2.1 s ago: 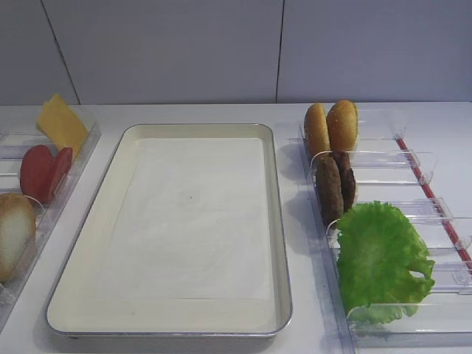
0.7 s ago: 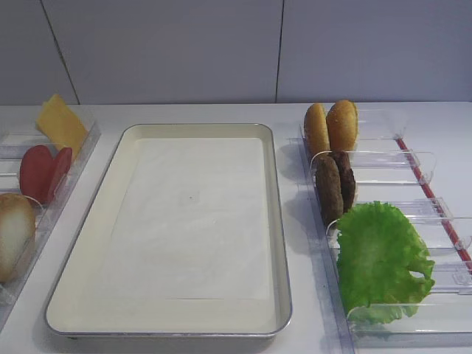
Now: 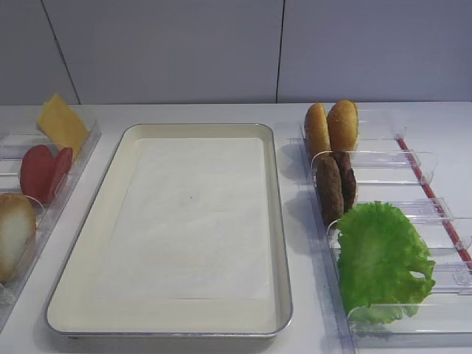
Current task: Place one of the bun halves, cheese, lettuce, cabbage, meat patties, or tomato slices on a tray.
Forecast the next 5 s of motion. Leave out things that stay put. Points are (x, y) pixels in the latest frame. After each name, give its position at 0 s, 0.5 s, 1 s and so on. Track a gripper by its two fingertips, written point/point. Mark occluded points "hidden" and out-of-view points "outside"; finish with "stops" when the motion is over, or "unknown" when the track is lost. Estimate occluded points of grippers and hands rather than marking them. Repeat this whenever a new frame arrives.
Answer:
bun half with pale cut face: (10, 237) (10, 237) (10, 237) (10, 237) (10, 237) (10, 237) (10, 237) (5, 228) (22, 201) (95, 205) (153, 213)
robot's left gripper: outside outside outside/(10, 201) outside/(24, 200) outside/(26, 216) outside/(0, 220) outside outside outside (52, 169)/(60, 166) (135, 203)/(143, 200)

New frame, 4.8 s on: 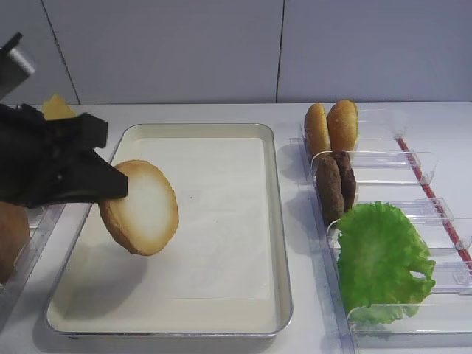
bun half with pale cut face: (139, 207) (174, 222) (191, 231) (191, 236) (187, 246) stops
robot's left gripper: (111, 192)/(119, 188) (167, 208)/(173, 205) (171, 224)/(177, 221) (161, 237)/(179, 230) (142, 240)/(172, 234) (66, 197)/(101, 202) outside/(1, 132) outside outside outside outside

